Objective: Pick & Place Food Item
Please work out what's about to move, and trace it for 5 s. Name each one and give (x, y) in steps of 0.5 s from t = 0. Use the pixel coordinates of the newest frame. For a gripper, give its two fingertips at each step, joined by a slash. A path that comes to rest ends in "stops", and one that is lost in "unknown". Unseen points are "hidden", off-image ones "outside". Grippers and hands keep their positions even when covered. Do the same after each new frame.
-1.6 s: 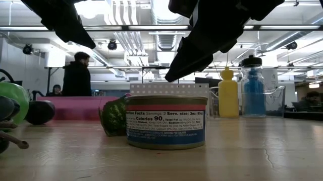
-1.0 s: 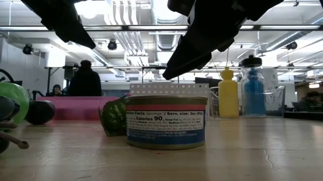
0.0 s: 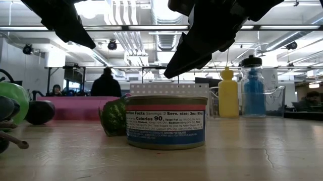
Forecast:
robot's right gripper: (169, 73)/(166, 78) (170, 77)/(169, 80) (170, 78)/(169, 79) (169, 78)/(169, 79) (169, 78)/(169, 79) (171, 94)/(171, 95) (174, 104)/(173, 104) (170, 104)/(170, 105) (172, 107)/(173, 108) stops

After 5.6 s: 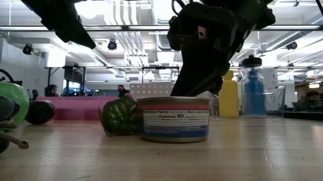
tuna can with blue and pink label: (173, 120) (179, 102) (188, 103) stops
robot's right gripper: (173, 109)/(174, 110) (180, 117)/(180, 117) (179, 116)/(180, 117) (181, 105)/(182, 106) (189, 66)/(190, 67) (205, 20)/(205, 23) (234, 27)/(233, 30) (244, 41)/(243, 44) (242, 36)/(237, 50) (243, 33)/(236, 53) (228, 35)/(230, 54)

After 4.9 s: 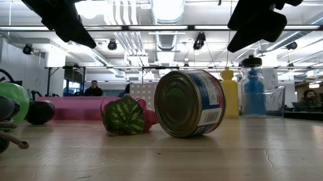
robot's right gripper: (229, 33)/(229, 52) (218, 35)/(223, 55) (216, 48)/(224, 58) (212, 47)/(223, 57) (205, 56)/(221, 64) (192, 65)/(211, 71) (186, 62)/(205, 66) (185, 67)/(204, 70) (182, 75)/(201, 77) (179, 65)/(199, 68) (174, 42)/(196, 51)

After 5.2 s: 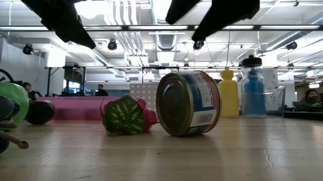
robot's right gripper: (168, 29)/(192, 43) (180, 18)/(184, 28) (208, 32)/(179, 25) (222, 50)/(169, 30) (216, 61)/(160, 35) (213, 71)/(161, 46) (210, 81)/(165, 61) (197, 90)/(158, 71) (198, 103)/(159, 85) (194, 113)/(155, 96) (194, 113)/(155, 96)

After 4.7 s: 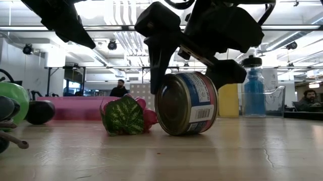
tuna can with blue and pink label: (186, 104) (188, 104) (190, 104) (192, 104) (191, 100) (193, 102) (195, 104) (198, 104) (201, 102) (199, 98) (195, 96)
robot's right gripper: (194, 113)/(155, 96) (194, 113)/(155, 96) (193, 113)/(155, 97) (188, 111)/(161, 99) (182, 109)/(162, 99) (184, 110)/(162, 99) (189, 112)/(159, 99) (197, 111)/(166, 98) (197, 110)/(176, 101) (195, 109)/(177, 102) (193, 107)/(170, 97)

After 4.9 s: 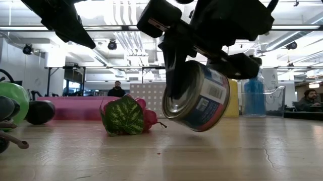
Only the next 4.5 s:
tuna can with blue and pink label: (196, 96) (192, 98) (189, 99) (189, 97) (188, 84) (187, 53) (186, 35) (176, 29) (164, 27) (157, 25)
robot's right gripper: (194, 107)/(172, 98) (193, 106)/(170, 97) (192, 106)/(169, 97) (195, 105)/(169, 95) (196, 100)/(170, 92) (202, 61)/(177, 62) (199, 38)/(178, 47) (195, 30)/(176, 42) (175, 21)/(159, 34) (162, 25)/(149, 39)

